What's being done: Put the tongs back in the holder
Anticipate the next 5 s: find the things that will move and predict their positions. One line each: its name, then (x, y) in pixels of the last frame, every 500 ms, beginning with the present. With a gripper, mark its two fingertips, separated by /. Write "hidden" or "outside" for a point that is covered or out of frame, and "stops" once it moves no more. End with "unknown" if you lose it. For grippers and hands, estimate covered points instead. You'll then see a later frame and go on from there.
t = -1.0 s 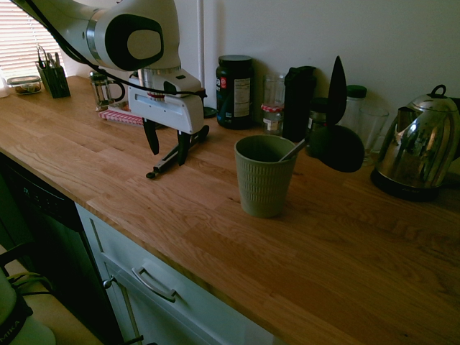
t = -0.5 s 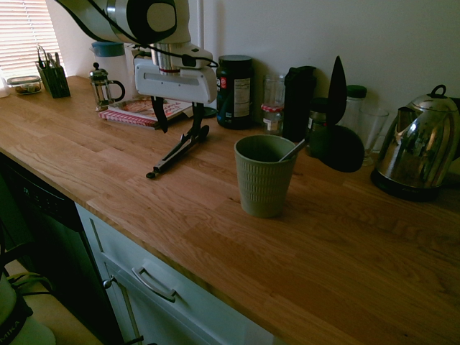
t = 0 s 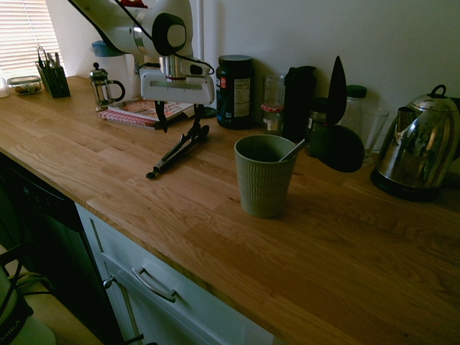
black and steel tongs: (180, 149) (181, 148) (181, 148) (183, 148) (186, 147) (190, 139) (205, 101) (221, 53) (253, 45) (273, 73) (278, 104)
robot gripper: (165, 132)/(195, 135) (167, 136)/(196, 138) (167, 142)/(189, 143) (173, 141)/(189, 142) (180, 140)/(189, 141) (187, 131)/(191, 132) (201, 87)/(204, 89) (211, 35)/(215, 36) (239, 16)/(243, 18) (256, 47)/(262, 48) (255, 80)/(263, 83)

